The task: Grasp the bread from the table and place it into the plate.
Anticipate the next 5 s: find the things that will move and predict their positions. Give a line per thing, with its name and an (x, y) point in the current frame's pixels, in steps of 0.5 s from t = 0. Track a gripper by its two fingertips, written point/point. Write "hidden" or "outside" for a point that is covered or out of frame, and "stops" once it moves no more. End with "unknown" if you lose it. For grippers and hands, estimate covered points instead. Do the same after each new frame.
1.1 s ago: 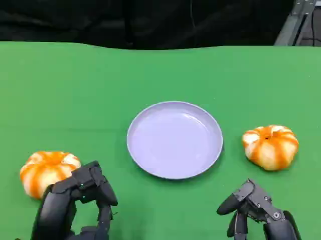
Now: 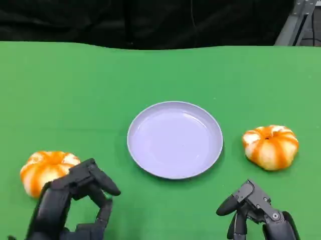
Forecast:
orange-striped bread roll: (51, 174) (51, 174) (51, 174) (53, 166) (86, 149) (127, 130) (159, 131) (172, 151) (173, 154) stops
left gripper: (109, 200)/(119, 194) (84, 201)/(90, 146) (63, 194)/(70, 151) (66, 183)/(69, 152) (98, 166)/(104, 138) (135, 148)/(146, 121) (163, 144)/(181, 110) (169, 152)/(191, 106) (157, 152)/(173, 111) (134, 163)/(143, 135) (105, 186)/(118, 178)
right gripper: (240, 212)/(218, 214) (237, 210)/(214, 211) (236, 210)/(213, 211) (236, 210)/(213, 212) (236, 212)/(213, 213) (235, 213)/(212, 215) (234, 214)/(211, 216) (234, 214)/(211, 216) (235, 214)/(211, 216) (234, 214)/(210, 216) (238, 217)/(214, 219)

